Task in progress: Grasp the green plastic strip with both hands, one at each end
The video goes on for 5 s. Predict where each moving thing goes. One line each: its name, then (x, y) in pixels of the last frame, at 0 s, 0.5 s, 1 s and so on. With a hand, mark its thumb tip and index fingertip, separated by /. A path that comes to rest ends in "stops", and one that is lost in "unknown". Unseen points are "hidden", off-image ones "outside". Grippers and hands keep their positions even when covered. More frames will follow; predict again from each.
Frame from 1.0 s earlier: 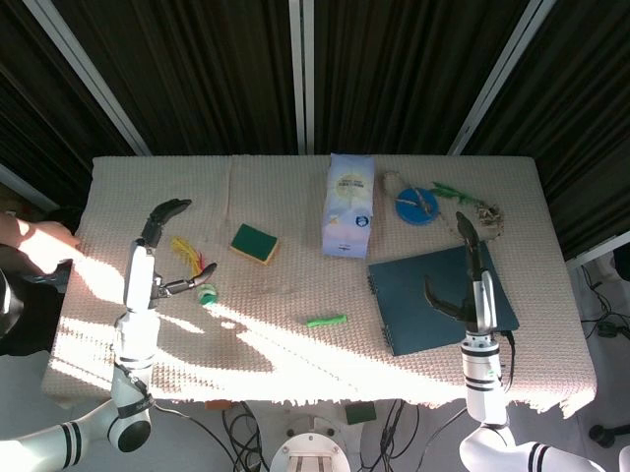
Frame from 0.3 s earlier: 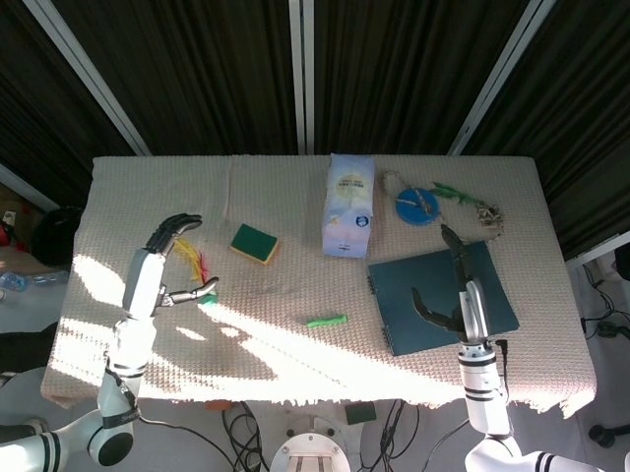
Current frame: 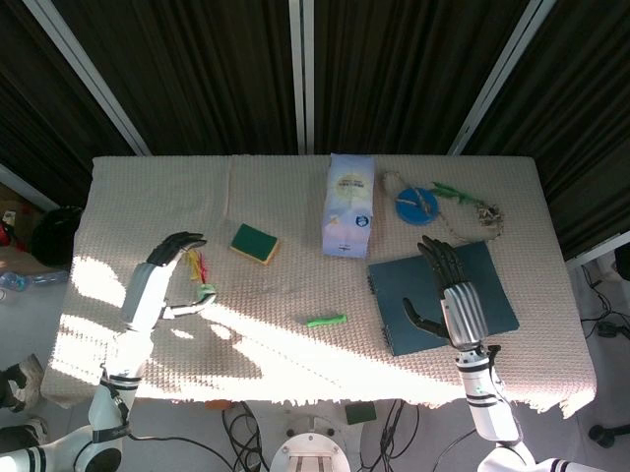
left robot hand: (215, 295)/(207, 242) (267, 333)/(271, 297) (299, 331)/(301, 308) (315, 334)/(313, 314) (318, 332)/(315, 315) (312, 324)/(312, 316) (312, 324)/(312, 316) (312, 323)/(312, 315) stops
right robot hand: (405, 299)/(418, 244) (430, 303)/(442, 249) (429, 300)/(442, 248) (431, 299)/(444, 247) (432, 298)/(447, 247) (433, 298)/(449, 246) (432, 298)/(448, 246) (426, 301)/(439, 250) (404, 312)/(405, 267) (372, 319)/(365, 293) (352, 323)/(346, 303)

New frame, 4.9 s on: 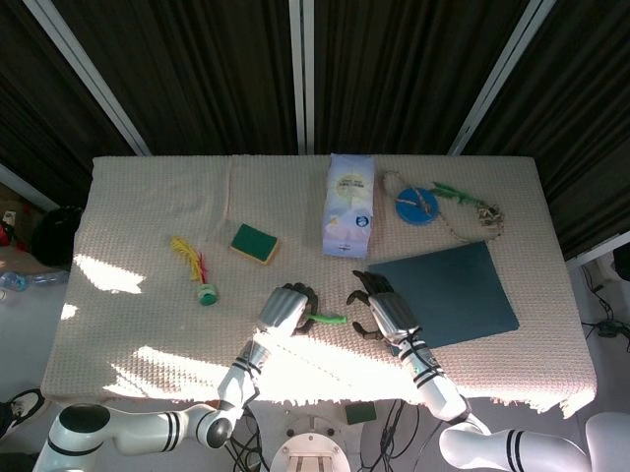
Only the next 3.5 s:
green plastic strip: (326, 319) (325, 318) (324, 318) (323, 317) (322, 317) (322, 317) (318, 311) (316, 289)
left robot hand: (310, 320)/(312, 314) (309, 319)/(310, 313) (308, 318)/(309, 312) (307, 318)/(308, 312) (306, 318)/(308, 312) (306, 318)/(306, 312) (301, 314)/(302, 307) (299, 292)/(300, 284)
right robot hand: (354, 323)/(348, 303) (344, 324)/(338, 306) (340, 323)/(336, 311) (338, 323)/(335, 313) (337, 323)/(335, 314) (336, 323)/(335, 315) (333, 315)/(334, 308) (331, 297)/(333, 290)

